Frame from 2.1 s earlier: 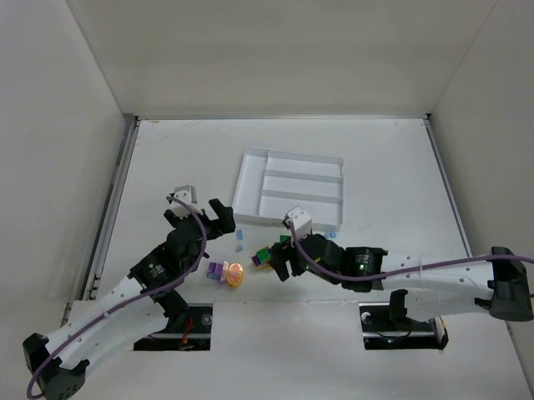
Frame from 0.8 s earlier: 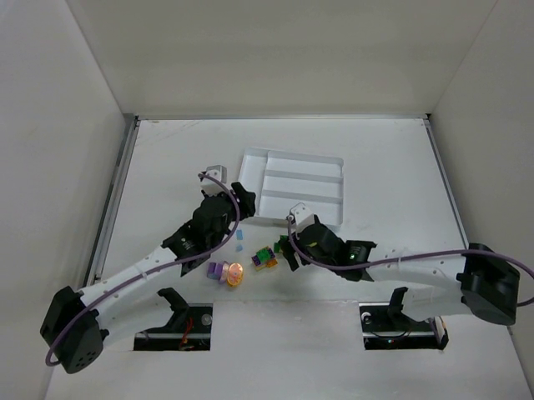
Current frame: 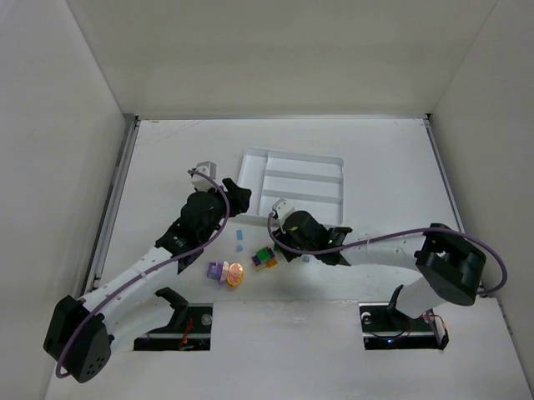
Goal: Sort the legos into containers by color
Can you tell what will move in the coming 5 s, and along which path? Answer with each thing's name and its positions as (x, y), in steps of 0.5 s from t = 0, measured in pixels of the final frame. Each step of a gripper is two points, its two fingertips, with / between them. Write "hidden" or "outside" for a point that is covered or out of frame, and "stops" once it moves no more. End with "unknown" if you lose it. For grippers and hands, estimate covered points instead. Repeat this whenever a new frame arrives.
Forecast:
green square brick: (277, 248) (284, 209) (283, 190) (283, 189) (286, 195) (288, 200) (287, 201) (279, 193) (286, 186) hidden hidden
yellow-orange long brick: hidden (291, 212) (289, 197) (290, 196) (292, 199) (294, 201) (298, 202) (306, 195) (308, 200) stops
green square brick: hidden (296, 206) (296, 188) (296, 186) (297, 189) (299, 192) (304, 194) (313, 189) (315, 193) stops
green square brick: hidden hidden (304, 182) (304, 185) (305, 188) (307, 191) (313, 192) (322, 188) (324, 193) stops
robot's left gripper: (232, 192)/(249, 190) (237, 190)/(252, 188) (264, 185)/(278, 184) (271, 185)/(282, 184) (279, 184)/(287, 182) (285, 182)/(289, 181) (284, 182)/(288, 181) (274, 176)/(279, 175) (279, 171)/(283, 169) (274, 150)/(277, 148) (273, 147)/(281, 143)
robot's right gripper: (280, 248)/(291, 237) (289, 220)/(298, 214) (292, 183)/(298, 184) (292, 191)/(298, 192) (292, 196)/(300, 196) (292, 197)/(300, 196) (302, 197)/(309, 195) (308, 194)/(315, 194) stops

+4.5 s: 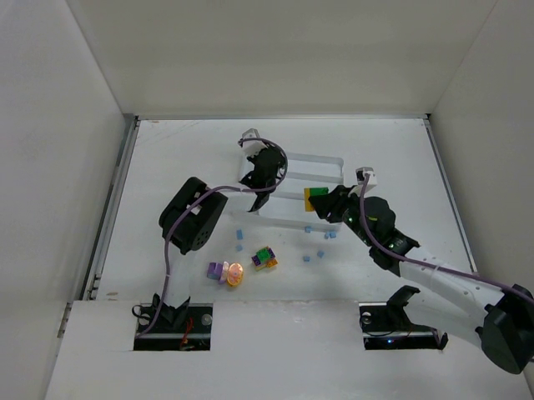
yellow-orange long brick: (308, 200) (308, 200) (308, 200) (300, 200) (299, 193) (297, 188) (285, 184) (252, 176) hidden (253, 185) (253, 185)
green square brick: (315, 193) (315, 193) (315, 193) (307, 194) (306, 188) (305, 182) (311, 182) (315, 183) (312, 187) (303, 194) (293, 201)
green square brick: (324, 193) (324, 193) (324, 193) (316, 193) (315, 188) (315, 184) (320, 184) (325, 184) (321, 188) (312, 193) (301, 199)
robot's left gripper: (274, 150)/(277, 148) (273, 147)/(281, 143) (274, 167)/(282, 164) (281, 193)/(288, 190) (288, 197)/(295, 196) (297, 198)/(303, 198) (276, 188)/(282, 188) (249, 184)/(255, 182) (247, 185)/(261, 179) (266, 181)/(278, 176) (275, 193)/(284, 189)
robot's right gripper: (310, 197)/(318, 196) (310, 197)/(318, 196) (310, 197)/(317, 197) (303, 197)/(309, 199) (300, 186)/(306, 189) (300, 186)/(306, 189) (311, 180)/(316, 183) (310, 188)/(316, 190) (307, 191)/(313, 193) (298, 201)/(303, 202) (288, 208)/(292, 207)

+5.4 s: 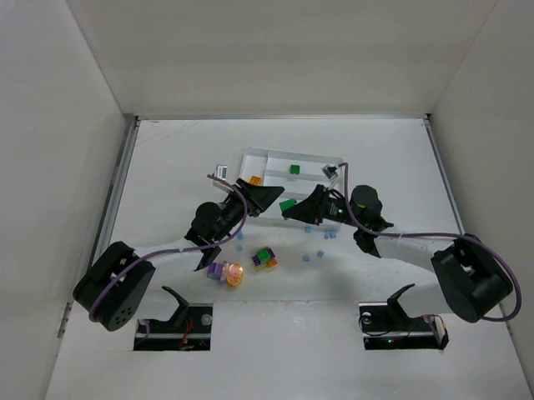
green square brick: (285, 207) (284, 206) (284, 206) (285, 207) (284, 208) (284, 208) (283, 207) (279, 203) (276, 196) (279, 186) (282, 173)
green square brick: (293, 204) (291, 202) (291, 201) (291, 200) (291, 199) (291, 199) (292, 198) (301, 185) (313, 169) stops
robot's left gripper: (276, 190)/(283, 187) (278, 192)/(284, 190) (280, 197)/(286, 195) (283, 198)/(286, 197) (281, 197)/(285, 196) (282, 198)/(285, 197) (281, 198)/(284, 196) (274, 197)/(277, 196) (272, 185)/(277, 183) (274, 179)/(280, 176) (277, 167)/(284, 164)
robot's right gripper: (282, 213)/(284, 213) (281, 211)/(280, 213) (282, 207)/(281, 210) (282, 206)/(281, 209) (292, 198)/(291, 202) (290, 200)/(290, 202) (292, 198)/(291, 200) (304, 183)/(304, 186) (312, 165)/(316, 170) (315, 167)/(322, 170) (314, 159)/(326, 164)

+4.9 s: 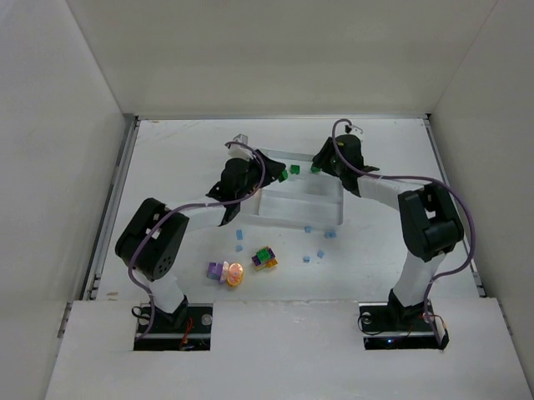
green square brick: (282, 175) (283, 167) hidden (280, 163) (280, 158) stops
robot's left gripper: (276, 167)/(283, 165) (277, 156)/(284, 153) (272, 155)/(280, 152) (269, 156)/(283, 150) (261, 161)/(267, 159) (252, 203)/(261, 202) (246, 217)/(261, 217) (233, 211)/(249, 210) (227, 199)/(241, 196) (221, 200)/(235, 197) (218, 201)/(232, 198)
robot's right gripper: (315, 159)/(325, 164) (310, 167)/(317, 170) (307, 169)/(315, 171) (302, 170)/(311, 173) (293, 175)/(298, 176) (291, 176)/(296, 177) (305, 165)/(309, 166) (269, 234)/(287, 224) (277, 273)/(290, 248) (262, 269)/(269, 243) (258, 264)/(261, 247)

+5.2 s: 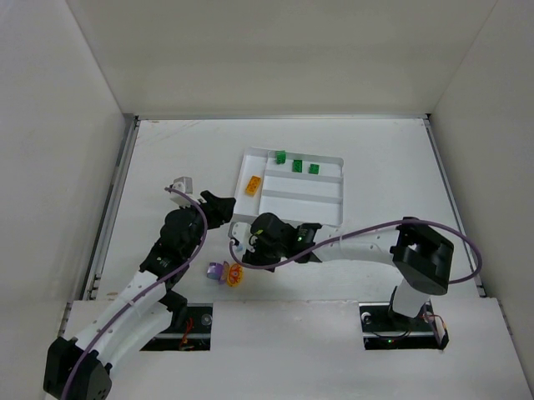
yellow and green brick stack: hidden hidden hidden (283, 210) (297, 192) (298, 189) (295, 187) (293, 188) (293, 188) (284, 222) (267, 266)
purple lego piece: hidden hidden hidden (288, 206) (307, 189) (308, 187) (305, 186) (302, 187) (302, 187) (307, 184) (306, 189)
robot's left gripper: (219, 201)/(233, 198) (219, 202)/(233, 198) (220, 202)/(233, 199) (240, 191)/(251, 190) (280, 194)/(290, 194) (285, 188)/(297, 187) (282, 182)/(291, 179) (283, 178)/(288, 176) (284, 178)/(288, 176) (282, 179)/(285, 178) (281, 179)/(283, 178)
robot's right gripper: (258, 263)/(262, 246) (258, 264)/(262, 245) (262, 254)/(266, 244) (288, 202)/(296, 200) (306, 187)/(309, 190) (307, 185)/(307, 190) (302, 185)/(301, 190) (300, 185)/(299, 190) (300, 184)/(299, 189) (308, 182)/(307, 186) (309, 183)/(307, 187)

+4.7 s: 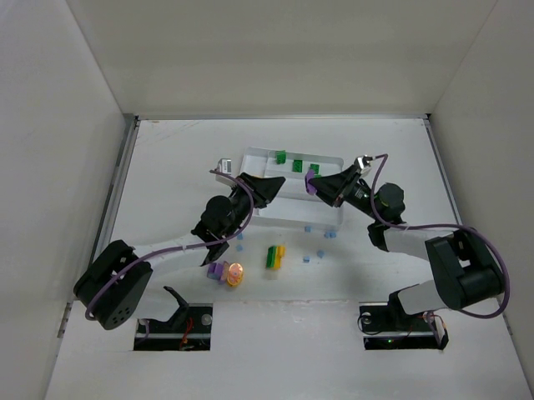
yellow and green brick stack: (275, 257) (258, 275) (251, 283) stops
purple lego piece: (310, 182) (302, 196) (296, 203) (294, 201) (292, 199) (289, 198) (286, 198) (276, 201) (272, 202) (272, 202) (278, 199)
small green brick: (316, 180) (307, 194) (301, 200) (299, 197) (297, 194) (294, 193) (292, 194) (299, 188) (303, 184) hidden (326, 170)
robot's left gripper: (280, 178)/(283, 177) (276, 189)/(280, 188) (282, 194)/(293, 192) (287, 193)/(297, 191) (286, 187)/(292, 184) (282, 188)/(287, 185) (281, 187)/(286, 184) (268, 192)/(273, 189) (267, 193)/(273, 191) (267, 191)/(274, 189) (271, 188)/(279, 186)
robot's right gripper: (310, 180)/(308, 185) (304, 189)/(304, 194) (294, 202)/(296, 205) (289, 201)/(291, 204) (287, 195)/(287, 200) (289, 195)/(288, 202) (290, 196)/(289, 199) (296, 192)/(296, 196) (306, 172)/(310, 177) (325, 163)/(333, 166) (326, 164)/(341, 169)

